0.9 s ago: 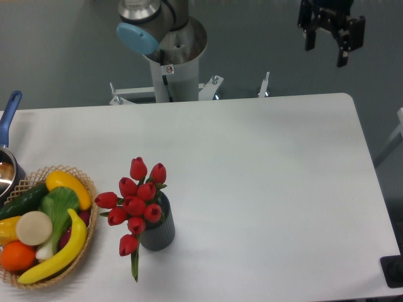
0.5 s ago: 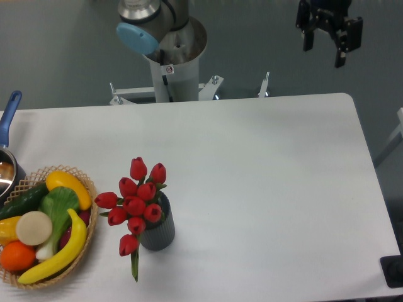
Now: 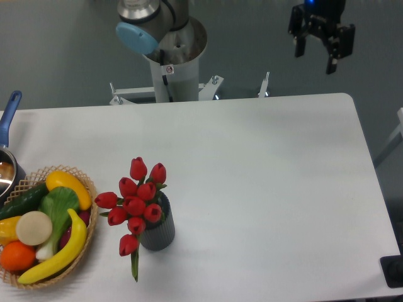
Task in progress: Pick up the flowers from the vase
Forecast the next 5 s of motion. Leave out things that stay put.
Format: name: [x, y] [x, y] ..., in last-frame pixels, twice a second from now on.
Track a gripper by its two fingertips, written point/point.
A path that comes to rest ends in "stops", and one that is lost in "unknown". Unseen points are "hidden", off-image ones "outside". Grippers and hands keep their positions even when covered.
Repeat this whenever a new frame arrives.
bouquet of red tulips: [135, 205] [135, 205] [135, 205] [135, 205] [135, 205] [135, 205] [135, 205] [135, 205] [135, 205] [136, 210] [135, 215]
gripper: [331, 71]/[302, 55] [299, 92]/[264, 79] [268, 111]/[230, 95] [238, 137]/[204, 117] [208, 165]/[178, 141] [190, 179]/[161, 151] [181, 199]/[154, 169] [178, 212]/[152, 180] [168, 224]/[144, 192] [164, 229]/[141, 196] [155, 226]/[143, 208]

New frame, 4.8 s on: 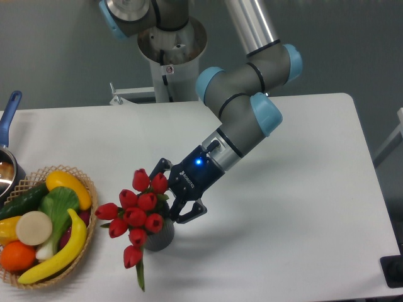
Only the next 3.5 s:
bouquet of red tulips: [137, 216] [133, 215] [129, 212] [123, 198] [120, 175] [118, 159] [116, 150] [145, 142]
gripper: [157, 227]/[141, 204] [153, 224]/[143, 209] [147, 217]/[137, 203] [142, 206]/[132, 192] [140, 187]/[129, 172] [137, 173]/[125, 158] [133, 163]/[122, 148] [178, 156]/[165, 142]

